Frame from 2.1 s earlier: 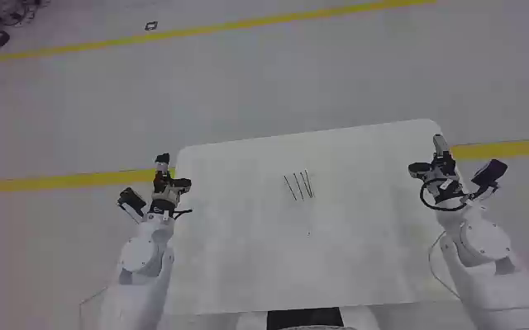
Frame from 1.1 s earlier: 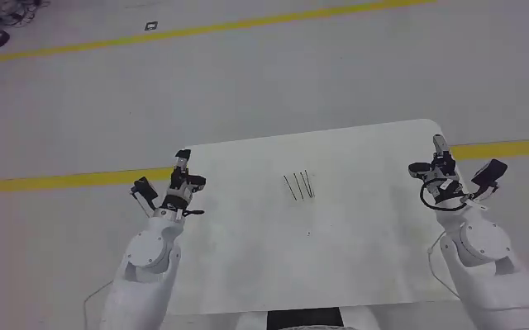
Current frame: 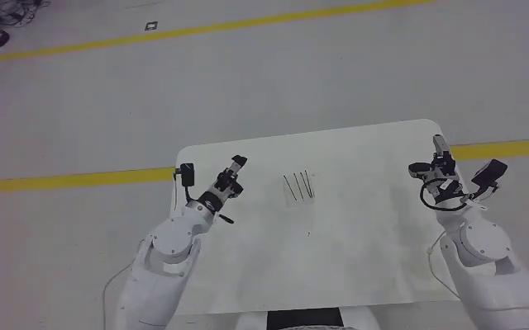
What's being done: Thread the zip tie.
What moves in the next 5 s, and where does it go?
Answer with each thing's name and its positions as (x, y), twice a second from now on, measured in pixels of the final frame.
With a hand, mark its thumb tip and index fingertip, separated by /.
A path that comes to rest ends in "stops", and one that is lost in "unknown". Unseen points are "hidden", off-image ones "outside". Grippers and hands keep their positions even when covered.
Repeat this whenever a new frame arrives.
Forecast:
left robot hand: (241, 189)/(245, 158) (256, 193)/(271, 167) (284, 204)/(302, 188) (304, 211)/(323, 202) (313, 204)/(331, 196) (318, 197)/(335, 189) (315, 194)/(331, 186) (312, 191)/(326, 183) (310, 189)/(323, 181) (312, 191)/(326, 185) (306, 189)/(317, 181)

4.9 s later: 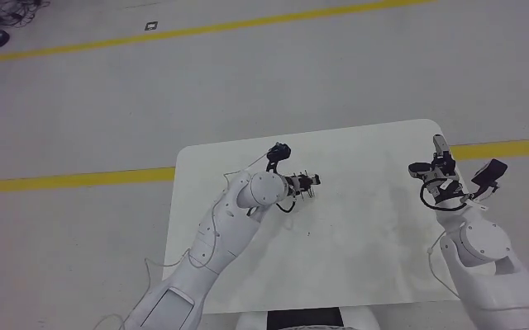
left robot hand: (307, 189)/(318, 181) (304, 188)/(314, 181) (303, 189)/(311, 183) (302, 190)/(308, 185) (301, 191)/(307, 186) (300, 191)/(305, 186) stops

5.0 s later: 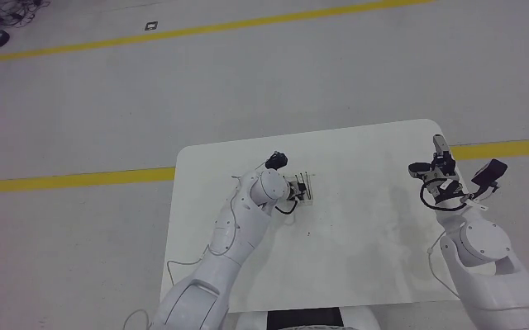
black zip tie: (300, 188) (300, 188) (301, 186) (303, 193) (303, 197) (297, 208) (297, 216) (295, 217) (288, 222) stops
left robot hand: (300, 191)/(303, 188) (300, 191)/(303, 188) (301, 190)/(303, 186) (302, 196)/(304, 193) (303, 200)/(305, 197) (297, 212)/(299, 208) (297, 219)/(298, 216) (295, 220)/(297, 217) (288, 225)/(290, 222) stops
right robot hand: (411, 168)/(437, 136) (411, 168)/(437, 136) (411, 168)/(437, 136) (411, 168)/(437, 136) (411, 168)/(437, 136) (411, 168)/(437, 136) (411, 168)/(437, 136) (411, 168)/(437, 136) (411, 168)/(437, 136) (367, 183)/(355, 167) (357, 187)/(341, 176)

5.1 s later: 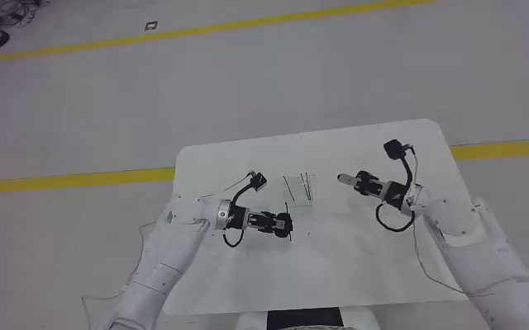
black zip tie: (288, 222) (287, 222) (282, 222) (274, 220) stops
left robot hand: (288, 225)/(290, 222) (287, 225)/(289, 222) (282, 226)/(283, 222) (274, 224)/(275, 221) stops
right robot hand: (355, 187)/(339, 177) (323, 179)/(307, 175) (320, 177)/(303, 175) (314, 182)/(298, 179) (306, 186)/(290, 185) (298, 190)/(283, 192) (292, 194)/(278, 196) (293, 193)/(281, 195) (294, 192)/(284, 194) (294, 191)/(286, 193) (294, 189)/(287, 192)

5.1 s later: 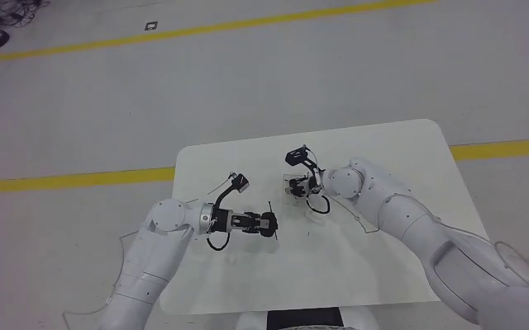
black zip tie: (292, 189) (293, 190) (293, 189) (294, 189) (295, 189) (294, 190) (294, 191) (292, 191) (291, 190) (287, 182) (282, 170)
right robot hand: (293, 189)/(288, 191) (294, 189)/(290, 191) (294, 189)/(291, 191) (295, 189)/(292, 191) (296, 190)/(293, 192) (295, 191)/(292, 193) (294, 191)/(291, 194) (293, 191)/(290, 193) (292, 190)/(289, 192) (288, 183)/(286, 185) (285, 174)/(284, 172)

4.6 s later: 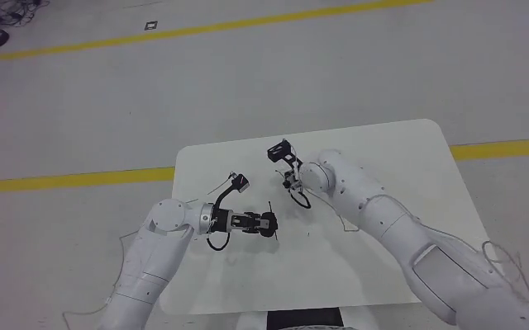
black zip tie: (274, 220) (274, 220) (278, 225) (282, 229) (284, 233) (283, 237) (282, 243) stops
black zip tie: (286, 180) (281, 167) (278, 166) (276, 165) (274, 165) (273, 169) (272, 180) (273, 181) (273, 181) (273, 190) (273, 203)
left robot hand: (274, 224)/(275, 221) (274, 224)/(275, 221) (278, 229)/(279, 225) (282, 233)/(284, 229) (284, 236)/(286, 233) (283, 240)/(285, 237) (281, 246)/(284, 243) stops
right robot hand: (288, 181)/(285, 183) (284, 172)/(283, 169) (281, 171)/(280, 168) (279, 170)/(277, 167) (276, 170)/(275, 167) (275, 174)/(273, 171) (275, 186)/(273, 183) (275, 187)/(273, 185) (275, 187)/(274, 185) (275, 196)/(274, 193) (276, 208)/(274, 206)

